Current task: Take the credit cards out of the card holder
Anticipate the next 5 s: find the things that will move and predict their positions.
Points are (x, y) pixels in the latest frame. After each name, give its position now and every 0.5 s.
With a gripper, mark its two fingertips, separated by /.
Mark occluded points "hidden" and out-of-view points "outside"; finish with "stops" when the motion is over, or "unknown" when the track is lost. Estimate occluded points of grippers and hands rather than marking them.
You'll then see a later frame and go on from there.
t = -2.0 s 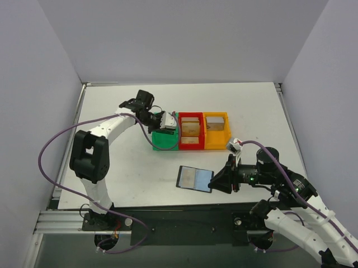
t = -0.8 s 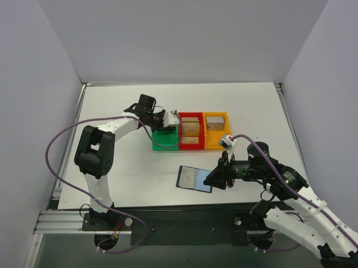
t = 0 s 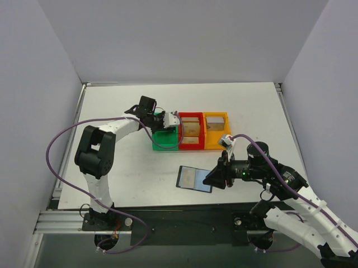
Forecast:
robot's left gripper: (166, 127)/(166, 128) (165, 127)/(166, 129) (166, 125)/(166, 128) (166, 122)/(166, 124) (165, 98)/(170, 115) (166, 132)/(181, 141) (165, 173)/(179, 175) (156, 178)/(168, 176) (151, 179)/(162, 176) stops
robot's right gripper: (203, 181)/(205, 179) (203, 181)/(205, 179) (203, 182)/(204, 179) (202, 182)/(203, 179) (201, 180)/(203, 178) (201, 175)/(206, 173) (197, 181)/(202, 179) (185, 181)/(191, 178) (183, 179)/(190, 176) (185, 179)/(186, 178) (189, 178)/(192, 177)

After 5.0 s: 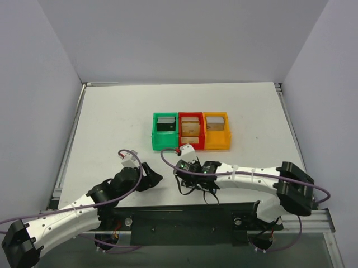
black card holder with clear sleeves: (200, 179) (200, 179) (200, 179) (200, 179) (200, 179) (202, 179) (206, 180) (209, 181) stops
gold credit card: hidden (193, 177) (193, 177) (193, 177) (194, 177) (198, 178) (205, 180) (206, 181) (205, 181) stops
robot's left gripper: (152, 180)/(162, 176) (171, 183)/(182, 182) (182, 178)/(194, 177) (184, 177)/(197, 177) (185, 178)/(198, 178) (191, 180)/(203, 180) (199, 181)/(209, 183) (200, 181)/(211, 184) (199, 181)/(209, 183) (195, 180)/(205, 182) (186, 178)/(196, 180)
robot's right gripper: (189, 177)/(194, 175) (207, 179)/(213, 178) (213, 181)/(221, 181) (212, 182)/(220, 183) (212, 182)/(220, 183) (212, 182)/(219, 183) (212, 182)/(219, 183) (216, 181)/(224, 182) (216, 177)/(222, 177) (215, 180)/(215, 180) (206, 183)/(210, 183)

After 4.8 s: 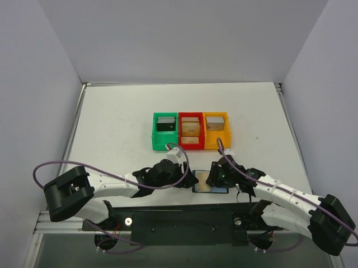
robot's left gripper: (189, 179)/(198, 180) (184, 178)/(194, 179) (190, 178)/(198, 179) (194, 180)/(201, 181) (193, 180)/(201, 181) (195, 180)/(202, 180) stops

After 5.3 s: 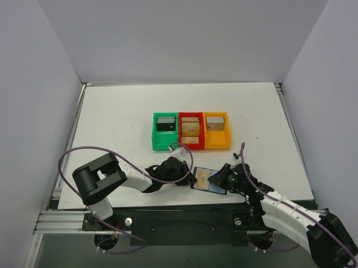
black card holder with clear sleeves: (210, 181) (210, 181) (210, 181) (210, 181) (210, 181) (210, 181) (210, 182) (207, 181) (199, 179) stops
gold credit card: (204, 179) (204, 179) (204, 179) (204, 179) (205, 179) (206, 180) (209, 181) (212, 182) (213, 179) (208, 169) (194, 174)
robot's left gripper: (196, 180)/(197, 180) (196, 180)/(197, 180) (196, 180)/(197, 180) (197, 180)/(197, 180) (197, 180)/(197, 180) (197, 179)/(197, 179) (196, 179)/(196, 179) (194, 179)/(194, 179) (181, 177)/(182, 176) (175, 163)/(184, 162) (171, 156)/(176, 161)
robot's right gripper: (208, 179)/(209, 179) (208, 180)/(209, 180) (210, 181)/(210, 182) (208, 181)/(210, 182) (209, 181)/(209, 181) (211, 182)/(211, 182) (214, 183)/(214, 183) (217, 184)/(217, 184) (217, 181)/(217, 181) (212, 170)/(212, 170) (199, 172)/(199, 172)

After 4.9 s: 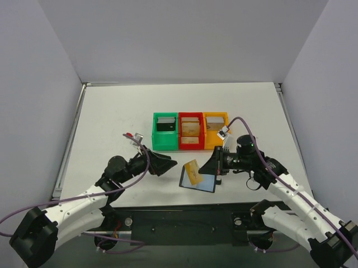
gold credit card: (194, 172) (194, 190) (194, 194) (193, 195) (193, 193) (194, 191) (194, 189) (194, 188) (196, 164) (195, 141) (193, 128)
robot's left gripper: (170, 158)/(177, 161) (180, 167)/(179, 175) (185, 183)/(183, 191) (187, 190)/(187, 191) (188, 188)/(188, 188) (188, 187)/(188, 187) (187, 186)/(187, 186) (185, 175)/(184, 180) (151, 146)/(155, 146) (148, 147)/(152, 147) (150, 153)/(153, 152)
robot's right gripper: (199, 171)/(199, 171) (199, 190)/(199, 190) (198, 191)/(198, 191) (197, 192)/(197, 192) (194, 190)/(196, 187) (193, 185)/(193, 184) (194, 183)/(195, 182) (195, 183)/(195, 183) (197, 157)/(197, 157) (193, 134)/(193, 134) (196, 122)/(196, 122)

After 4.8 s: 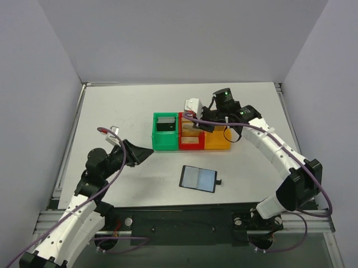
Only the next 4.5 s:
robot's left gripper: (150, 150)/(153, 150) (150, 156)/(153, 156) (151, 158)/(154, 157) (151, 158)/(154, 158) (150, 158)/(154, 158) (150, 158)/(154, 158) (150, 158)/(154, 158) (151, 159)/(154, 158) (147, 160)/(153, 159) (129, 159)/(142, 151)
robot's right gripper: (193, 126)/(193, 126) (195, 124)/(195, 124) (192, 132)/(192, 132) (190, 133)/(190, 133) (188, 133)/(188, 133) (188, 130)/(188, 130) (188, 129)/(188, 129) (188, 126)/(188, 124) (192, 104)/(197, 97) (200, 143)/(218, 133)

